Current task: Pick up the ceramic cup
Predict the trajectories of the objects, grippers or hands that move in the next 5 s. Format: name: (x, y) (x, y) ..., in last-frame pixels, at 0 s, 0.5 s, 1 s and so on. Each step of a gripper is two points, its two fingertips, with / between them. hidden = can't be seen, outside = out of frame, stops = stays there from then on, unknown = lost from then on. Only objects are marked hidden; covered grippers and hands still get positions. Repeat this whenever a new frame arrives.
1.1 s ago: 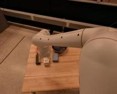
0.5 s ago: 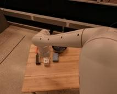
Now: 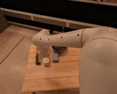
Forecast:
robot's right gripper: (40, 62)/(52, 60) (40, 62)/(52, 60) (40, 61)/(52, 60) (40, 52)/(50, 49) (38, 43)/(47, 40) (41, 40)/(51, 36) (43, 39)/(51, 36) (44, 37)/(52, 35) (44, 40)/(51, 38) (44, 40)/(52, 38) (43, 41)/(50, 39)

